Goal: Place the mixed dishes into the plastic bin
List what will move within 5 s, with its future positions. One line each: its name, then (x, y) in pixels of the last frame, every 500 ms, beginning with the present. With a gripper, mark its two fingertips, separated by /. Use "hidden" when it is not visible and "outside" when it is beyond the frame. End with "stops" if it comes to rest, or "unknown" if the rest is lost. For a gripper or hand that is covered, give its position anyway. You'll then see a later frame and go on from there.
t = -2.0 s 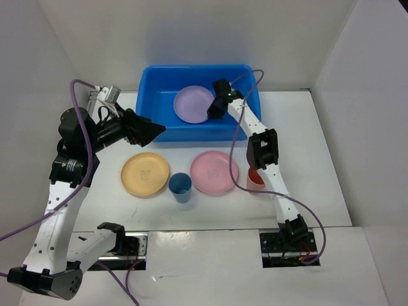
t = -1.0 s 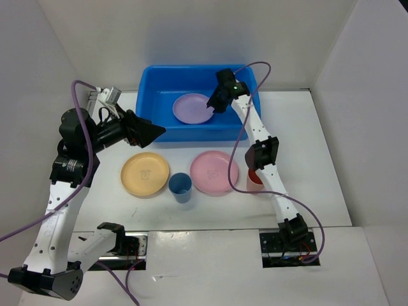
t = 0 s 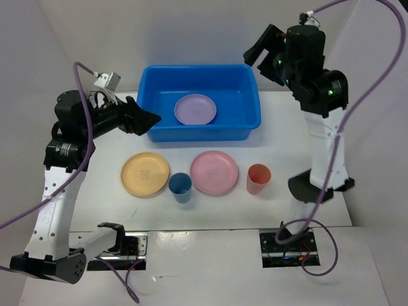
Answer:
yellow plate: (145, 174) (145, 174) (145, 174) (145, 174) (145, 174) (145, 174) (148, 171) (153, 162) (158, 136) (164, 110) (175, 88)
robot's left gripper: (144, 111)/(160, 117) (132, 137)/(132, 137) (116, 161)/(130, 150) (108, 168)/(124, 161) (115, 168)/(129, 163) (125, 168)/(132, 166) (130, 168)/(131, 168) (131, 167)/(131, 167) (131, 159)/(131, 159) (123, 137)/(123, 137) (152, 88)/(152, 88)
robot's right gripper: (246, 54)/(267, 67) (260, 132)/(280, 142) (247, 121)/(266, 128) (239, 120)/(256, 125) (237, 120)/(254, 124) (238, 120)/(255, 124) (238, 118)/(255, 123) (239, 110)/(256, 115) (237, 99)/(254, 103) (229, 102)/(247, 106) (235, 97)/(254, 102)

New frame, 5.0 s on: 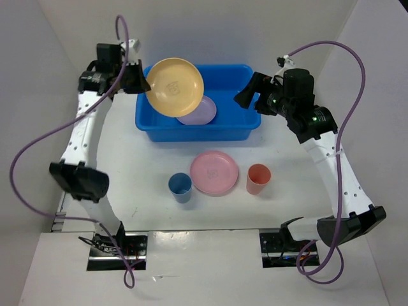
yellow plate: (174, 87) (191, 94) (199, 99) (198, 108) stops
blue cup: (180, 187) (180, 187) (180, 187) (180, 187) (180, 187) (180, 187) (180, 187) (180, 187) (181, 180) (176, 115) (155, 93)
robot's left gripper: (149, 88)/(149, 88) (172, 94)/(172, 94) (179, 102)/(179, 102) (170, 103)/(180, 99) (142, 51)/(157, 51) (149, 157)/(158, 157) (154, 169)/(165, 170) (166, 174)/(176, 176) (173, 184)/(173, 184) (166, 114)/(166, 114) (146, 94)/(146, 94)
robot's right gripper: (235, 97)/(254, 102) (236, 105)/(255, 111) (236, 110)/(255, 116) (238, 114)/(257, 120) (247, 142)/(264, 147) (260, 156)/(277, 161) (259, 157)/(278, 162) (259, 157)/(279, 162) (259, 157)/(279, 162) (258, 156)/(278, 161) (262, 152)/(281, 158)

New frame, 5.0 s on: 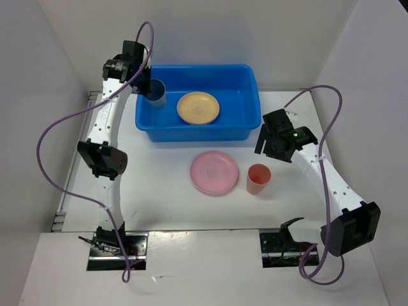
blue cup: (155, 93) (163, 109) (162, 111) stops
salmon orange cup: (258, 178) (258, 178) (258, 178) (258, 178) (257, 175) (256, 169) (255, 163) (239, 112) (233, 94) (236, 105) (238, 112)
robot's left gripper: (146, 94)/(146, 94) (154, 109)/(154, 109) (155, 111)/(155, 111) (152, 112)/(157, 113) (147, 108)/(160, 110) (142, 89)/(158, 91) (137, 75)/(154, 76) (131, 71)/(149, 73) (130, 79)/(149, 80) (132, 86)/(149, 88) (126, 116)/(144, 119)
robot's right gripper: (262, 152)/(281, 158) (262, 154)/(282, 159) (260, 158)/(279, 162) (257, 165)/(276, 171) (258, 177)/(275, 183) (263, 182)/(269, 184) (267, 178)/(267, 178) (258, 114)/(258, 114) (242, 96)/(242, 96) (245, 107)/(245, 107) (241, 114)/(248, 116)

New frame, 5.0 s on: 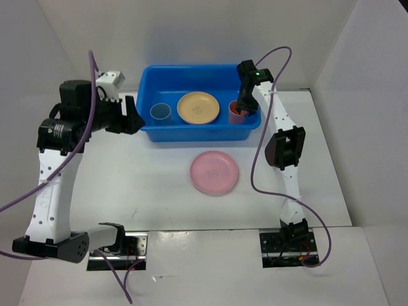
pink plate: (214, 172) (214, 172) (214, 172) (216, 155) (218, 138) (206, 89) (198, 79) (198, 92) (197, 99) (198, 102) (198, 105)
robot's left gripper: (127, 119)/(145, 122) (167, 170)/(171, 170) (185, 180)/(196, 178) (196, 180)/(201, 179) (196, 183)/(196, 183) (175, 78)/(175, 78) (178, 92)/(178, 92) (179, 100)/(179, 100) (176, 102)/(178, 101) (174, 101)/(182, 98) (155, 57)/(174, 52)
robot's right gripper: (240, 114)/(248, 116) (235, 84)/(256, 90) (267, 101)/(290, 110) (271, 101)/(295, 110) (275, 98)/(298, 107) (266, 97)/(288, 104) (258, 106)/(280, 111) (255, 105)/(277, 110) (254, 106)/(275, 111) (251, 108)/(274, 114) (251, 120)/(272, 125)

